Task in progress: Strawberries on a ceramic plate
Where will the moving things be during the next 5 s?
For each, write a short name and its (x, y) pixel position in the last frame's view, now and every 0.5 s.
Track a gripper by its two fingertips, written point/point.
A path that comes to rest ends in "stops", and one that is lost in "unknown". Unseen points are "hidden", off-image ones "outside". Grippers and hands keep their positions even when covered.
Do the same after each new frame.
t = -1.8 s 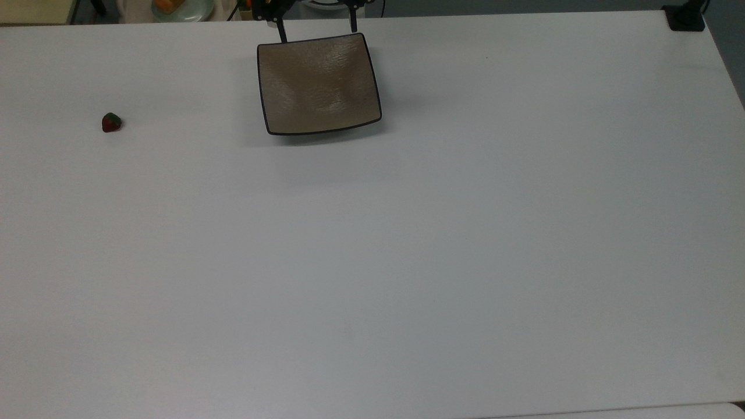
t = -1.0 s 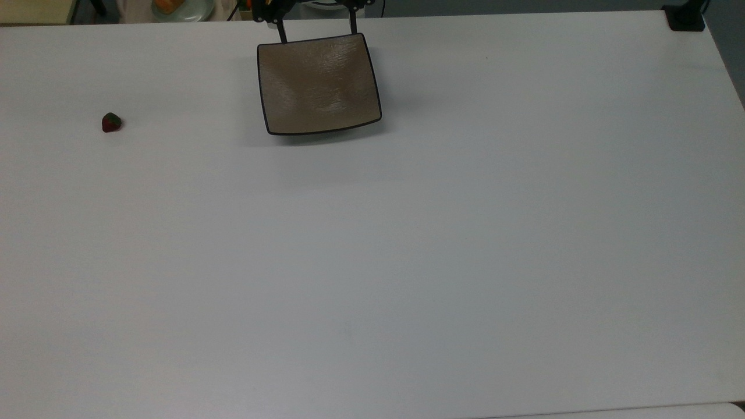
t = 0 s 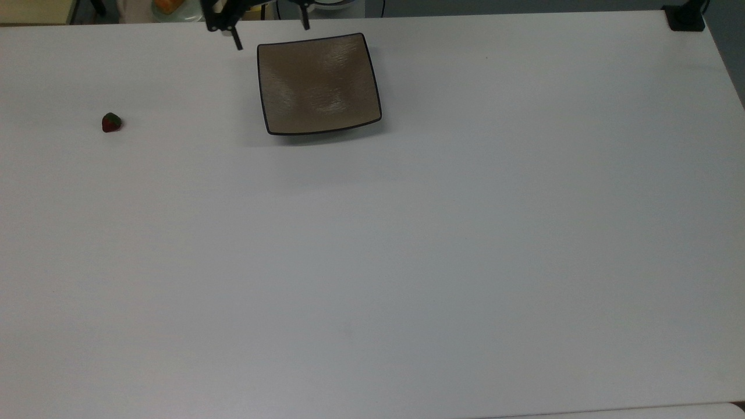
gripper: (242, 44)/(302, 25) (186, 45)/(243, 20) (152, 51)/(203, 20) (109, 58)/(161, 29) (97, 69)/(148, 43) (83, 80)/(135, 58) (82, 101)/(132, 80) (87, 118)/(135, 98) (89, 127)/(136, 109) (92, 134)/(138, 116) (99, 136)/(136, 121)

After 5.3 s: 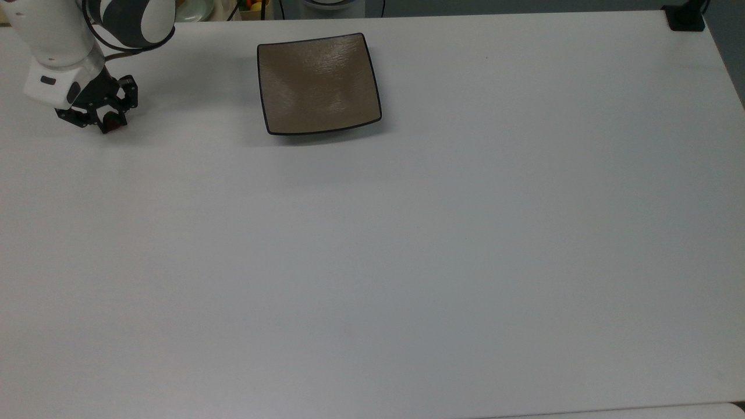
small red strawberry: (112, 121) (111, 118) (101, 80) (112, 32) (169, 8) (248, 14) (287, 29) (302, 50) (313, 72) (315, 87) (319, 90)
gripper: (109, 134)/(128, 126) (110, 132)/(128, 125) (98, 95)/(117, 87) (106, 47)/(126, 37) (157, 13)/(177, 2) (244, 24)/(265, 14) (284, 39)/(304, 30) (299, 56)/(318, 49) (307, 80)/(325, 75) (310, 95)/(328, 91) (312, 96)/(333, 92)

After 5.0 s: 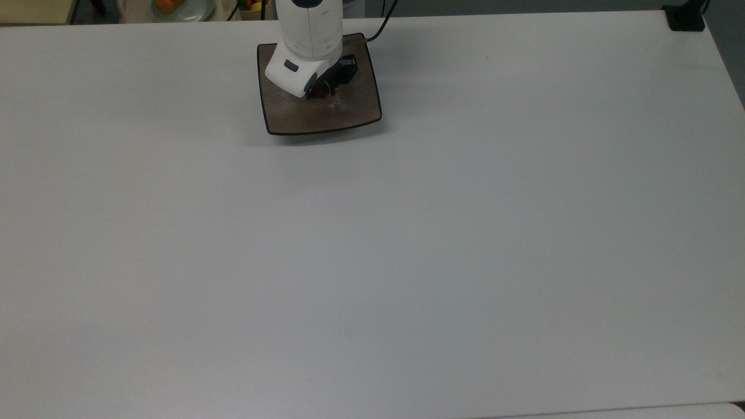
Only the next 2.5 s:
gripper: (313, 96)/(332, 92) (298, 97)/(344, 87) (293, 77)/(346, 67) (291, 45)/(351, 40) (288, 25)/(352, 20) (278, 19)/(344, 13)

